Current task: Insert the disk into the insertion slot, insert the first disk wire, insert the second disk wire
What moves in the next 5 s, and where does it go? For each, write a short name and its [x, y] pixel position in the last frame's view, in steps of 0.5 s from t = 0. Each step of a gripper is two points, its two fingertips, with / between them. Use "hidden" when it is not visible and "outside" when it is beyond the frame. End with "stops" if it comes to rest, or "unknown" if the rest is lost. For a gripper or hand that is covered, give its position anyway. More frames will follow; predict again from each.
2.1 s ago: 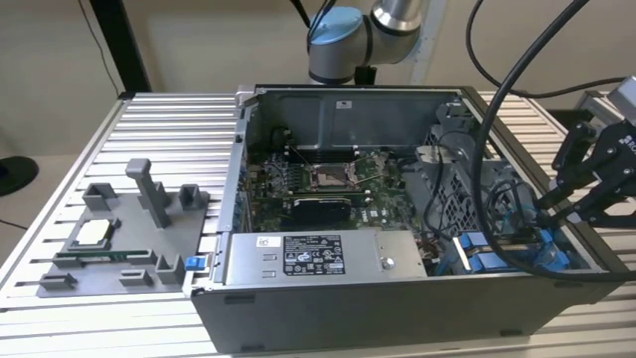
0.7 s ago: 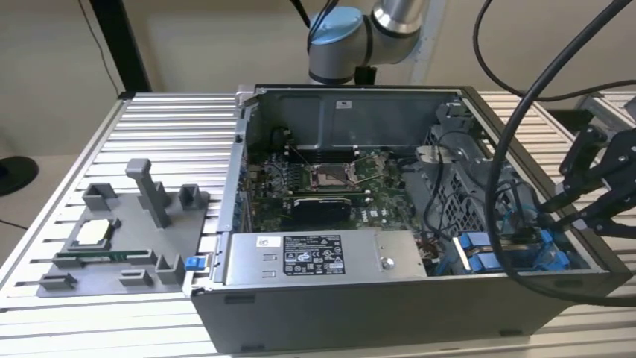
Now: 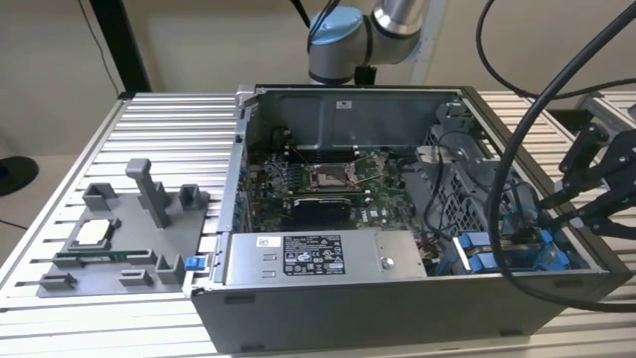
gripper: [543, 178]/[577, 244] [546, 182]/[580, 249] [543, 181]/[574, 248] [541, 179]/[572, 247] [540, 175]/[568, 243] [542, 173]/[570, 240] [546, 166]/[575, 235] [546, 161]/[575, 230] [543, 157]/[573, 227] [541, 154]/[570, 224] [540, 190]/[540, 190]

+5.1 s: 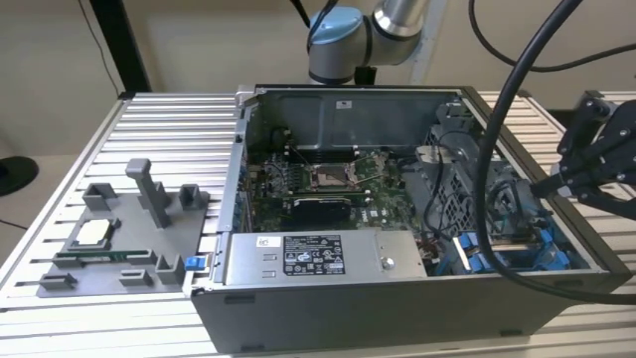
gripper: [539, 190]/[539, 190] [538, 190]/[538, 190] [548, 194]/[548, 194] [554, 165]/[585, 237] [558, 175]/[591, 248] [553, 182]/[588, 255] [551, 184]/[589, 257] [552, 184]/[590, 257] [552, 183]/[590, 255] [550, 184]/[586, 255] [547, 181]/[583, 251]

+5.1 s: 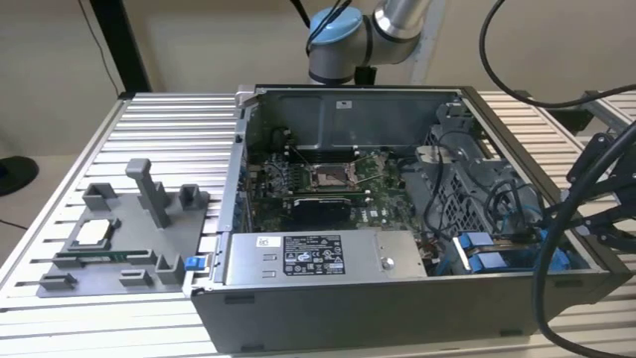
gripper: [547, 181]/[582, 251] [546, 180]/[581, 249] [544, 178]/[579, 247] [543, 177]/[577, 245] [553, 207]/[553, 207] [556, 202]/[556, 202] [553, 191]/[567, 217] [550, 172]/[586, 243] [549, 178]/[585, 248] stops

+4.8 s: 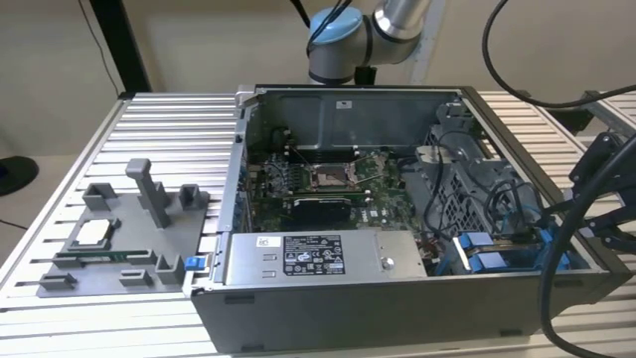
gripper: [550, 181]/[585, 251] [549, 182]/[584, 252] [549, 182]/[584, 252] [548, 182]/[583, 252] [546, 182]/[581, 252] [551, 219]/[551, 219] [550, 218]/[550, 218] [549, 218]/[549, 218] [550, 216]/[550, 216] [552, 212]/[552, 212] [553, 211]/[553, 211]

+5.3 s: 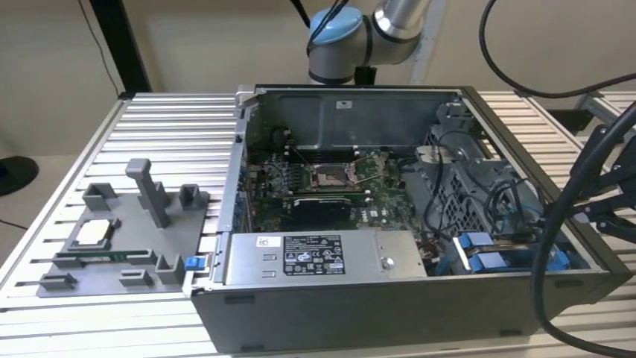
black disk wire: [512, 200] [513, 198] [512, 196] [510, 194] [507, 193] [504, 194] [501, 194] [498, 195] stops
gripper: [554, 209]/[554, 209] [557, 205]/[557, 205] [558, 201]/[558, 201] [554, 199]/[554, 199] [548, 199]/[548, 199] [540, 200]/[540, 200] [531, 200]/[531, 200] [525, 202]/[525, 202] [525, 209]/[525, 209] [526, 216]/[526, 216] [527, 222]/[527, 222]

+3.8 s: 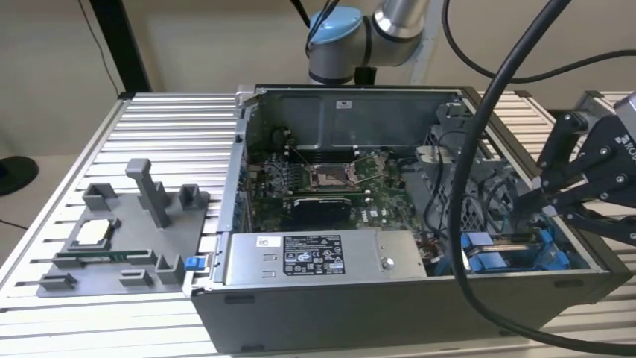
gripper: [524, 205]/[524, 205] [525, 214]/[525, 214] [526, 220]/[526, 220] [527, 223]/[527, 223] [527, 221]/[527, 221] [527, 221]/[527, 221] [524, 221]/[524, 221] [524, 220]/[524, 220] [520, 221]/[520, 221] stops

